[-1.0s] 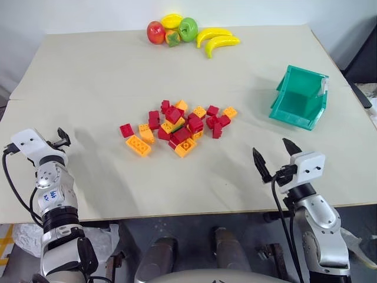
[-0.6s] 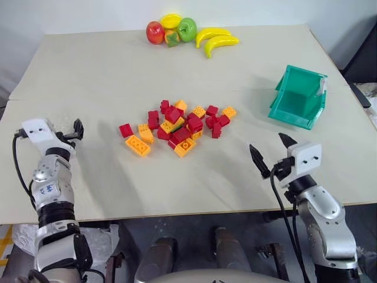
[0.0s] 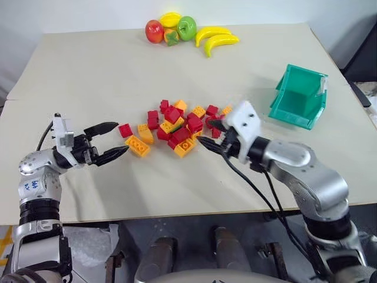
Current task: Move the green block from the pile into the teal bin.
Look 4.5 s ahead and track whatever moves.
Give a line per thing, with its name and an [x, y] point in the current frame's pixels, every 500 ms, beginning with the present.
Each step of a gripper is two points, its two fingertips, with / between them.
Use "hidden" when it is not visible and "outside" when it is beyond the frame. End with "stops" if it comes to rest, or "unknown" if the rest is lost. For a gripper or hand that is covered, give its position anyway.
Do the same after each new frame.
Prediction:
green block: [176, 127] hidden [166, 127] [170, 126] [173, 125] [172, 125] [166, 125] [160, 126] [177, 102] [266, 77]
small red block: [173, 114] hidden [168, 99] [165, 93] [168, 91] [167, 90] [160, 91] [153, 91] [158, 91] [164, 90]
long orange block: [173, 124] hidden hidden [191, 110] [194, 110] [193, 111] hidden hidden [186, 110] [190, 109]
small red block: [217, 130] hidden hidden [223, 133] [226, 133] [226, 133] hidden hidden [219, 131] [222, 131]
left gripper: [118, 124]/[129, 147] [118, 126]/[126, 153] [118, 121]/[128, 148] [122, 118]/[131, 144] [124, 118]/[133, 144] [126, 120]/[135, 146] [124, 124]/[134, 150] [121, 126]/[133, 152] [137, 123]/[148, 149] [178, 106]/[188, 133]
right gripper: [197, 137]/[208, 121] [145, 133]/[147, 129] [166, 118]/[168, 114] [212, 111]/[216, 105] [248, 139]/[260, 119] [193, 131]/[205, 109] [167, 129]/[173, 111] [157, 134]/[157, 118] [172, 113]/[181, 93] [258, 87]/[272, 69]

